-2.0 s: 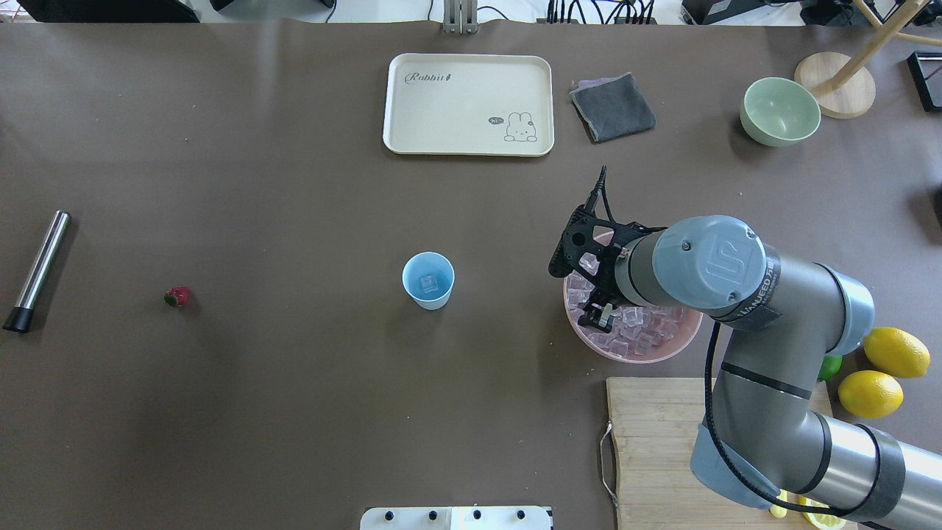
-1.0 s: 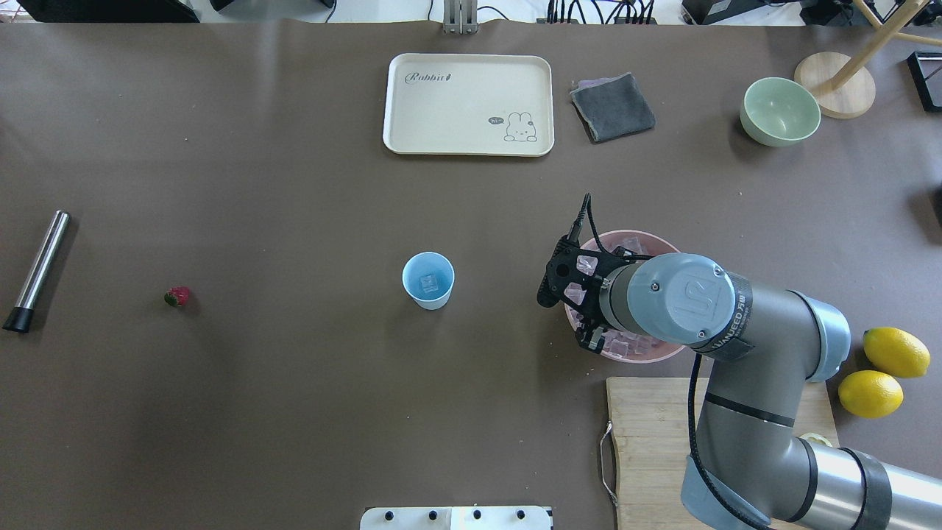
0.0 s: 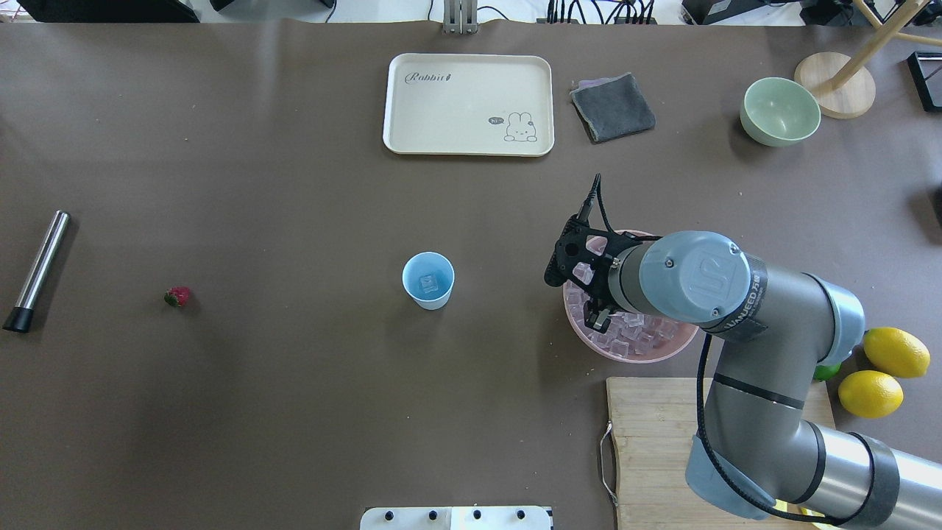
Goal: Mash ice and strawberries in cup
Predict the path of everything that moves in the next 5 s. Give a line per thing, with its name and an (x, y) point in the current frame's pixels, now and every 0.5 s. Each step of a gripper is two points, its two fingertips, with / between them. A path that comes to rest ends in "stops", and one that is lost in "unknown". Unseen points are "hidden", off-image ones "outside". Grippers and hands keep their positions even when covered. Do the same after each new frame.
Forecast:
robot's right gripper: (589, 292)/(596, 276) (570, 267)/(580, 252) (482, 256)/(495, 243) (423, 271)/(437, 260) (407, 275)/(423, 263) (411, 267)/(451, 237) (515, 237)/(557, 194) (590, 235)/(619, 184) (603, 259)/(629, 209) (584, 290)/(609, 245) (581, 297)/(605, 256)

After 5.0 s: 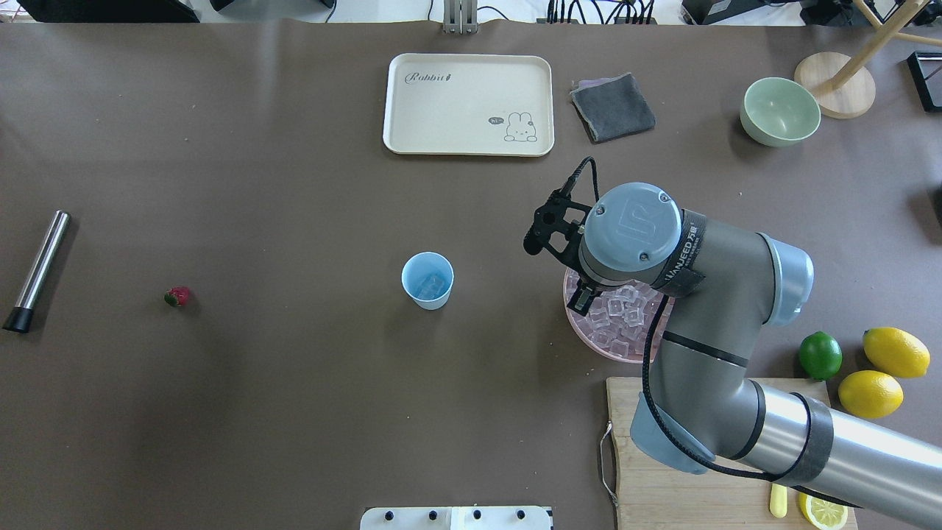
clear ice cube: (580, 305) (579, 301) (580, 297) (579, 282) (572, 269) (496, 271) (433, 287) hidden hidden (428, 278) (428, 278)
robot's right gripper: (581, 296)/(605, 256) (580, 287)/(601, 251) (585, 278)/(602, 250) (591, 265)/(599, 253) (583, 245)/(592, 232) (503, 253)/(514, 241) (438, 273)/(450, 262) (428, 279)/(440, 268) (414, 284)/(447, 256) (467, 244)/(514, 206) (600, 177)/(641, 134)

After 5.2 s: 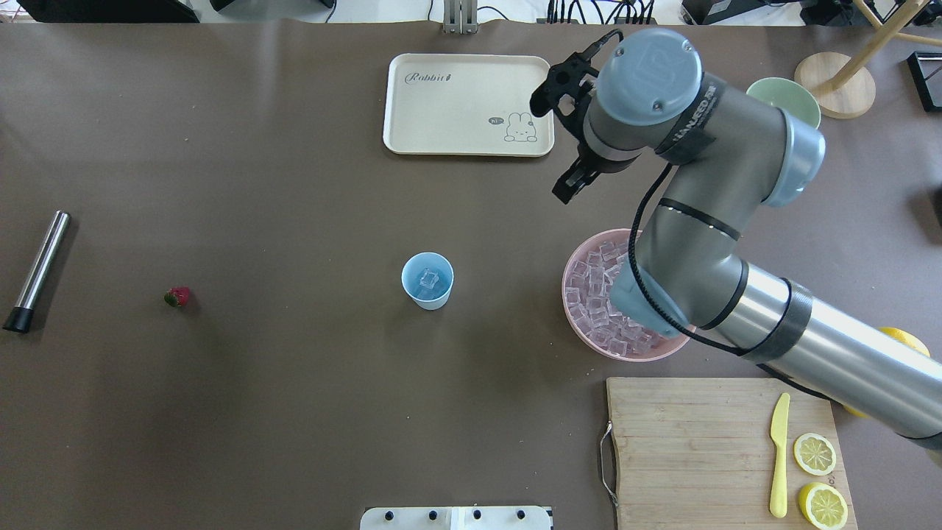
red strawberry: (178, 296) (178, 296) (178, 296) (179, 296) (181, 296) (219, 277) (287, 246) (346, 248) (403, 262) (410, 269) (415, 270)
robot's left gripper: outside (8, 234)/(65, 232) (128, 276)/(183, 276) (155, 287)/(207, 292) (174, 288)/(202, 293) (198, 277)/(215, 279) (280, 237)/(298, 238) (356, 244)/(376, 243) (395, 258)/(415, 255) (399, 265)/(419, 262) (399, 266)/(419, 264)
robot's right gripper: (641, 164)/(680, 120) (746, 138)/(781, 92) (822, 133)/(855, 90) (848, 132)/(881, 91) (856, 128)/(890, 87) (863, 127)/(898, 87) (891, 125)/(927, 88) outside outside outside outside

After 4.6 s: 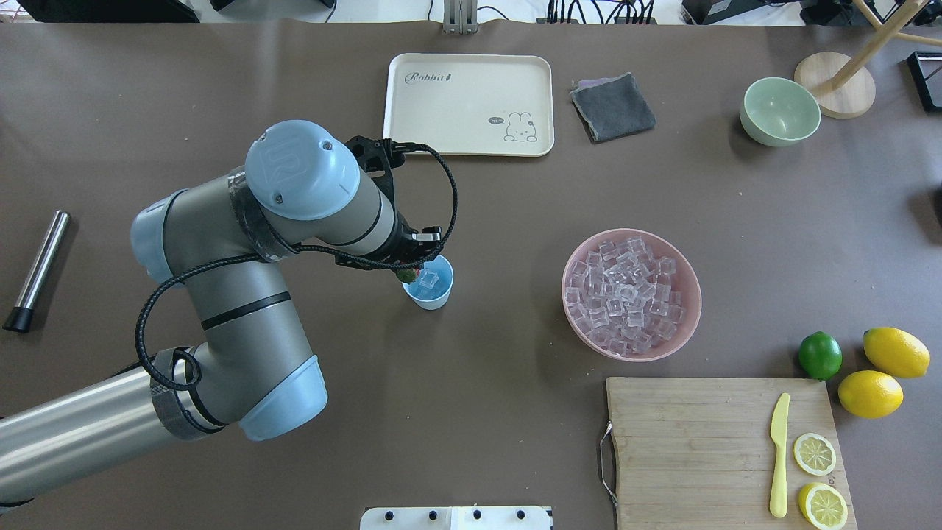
red strawberry: (412, 271) (415, 270) (418, 270) (421, 271) (422, 279) (423, 287) stops
robot's left gripper: (399, 265)/(418, 263) (401, 266)/(421, 263) (409, 263)/(429, 261) (409, 263)/(432, 260) (400, 262)/(437, 257) (353, 245)/(410, 239) (255, 226)/(311, 226) (121, 202)/(177, 208) (23, 184)/(74, 193) (5, 194)/(51, 200) (29, 229)/(73, 232)

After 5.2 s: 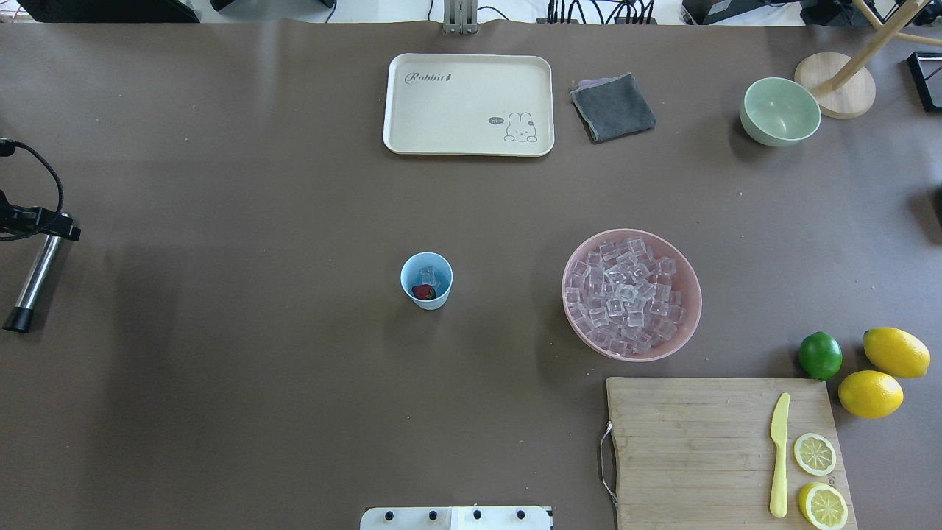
steel muddler with black tip: (38, 271) (44, 274) (47, 269) (72, 244) (133, 196) (252, 146) (340, 119) (373, 110) (411, 120) (419, 127) (424, 145)
robot's left gripper: (35, 235)/(80, 239) (43, 245)/(73, 248) (48, 250)/(62, 251) (87, 211)/(100, 215) (192, 142)/(205, 145) (287, 115)/(300, 117) (353, 86)/(366, 91) (385, 78)/(396, 85) (421, 88)/(431, 97) (413, 89)/(424, 99) (425, 116)/(435, 128)

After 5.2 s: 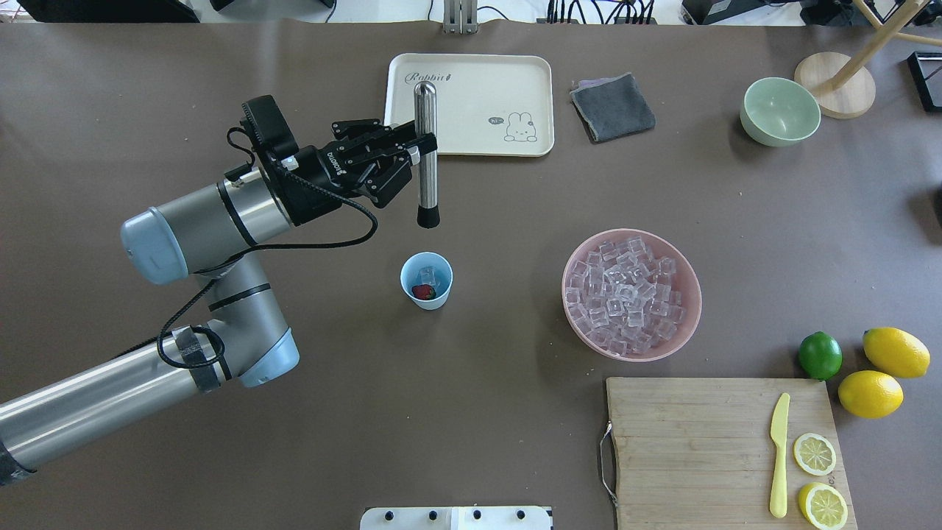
steel muddler with black tip: (427, 155) (428, 176) (424, 228) (425, 231) (424, 227) (421, 212) (423, 233) (404, 198) (292, 164) (180, 129) (124, 112)
robot's left gripper: (426, 128)/(436, 140) (419, 165)/(428, 179) (422, 200)/(431, 214) (424, 206)/(434, 220) (425, 197)/(435, 211) (420, 186)/(430, 200) (426, 211)/(435, 225) (403, 169)/(413, 182) (355, 109)/(367, 117) (207, 64)/(220, 63) (87, 127)/(101, 124)

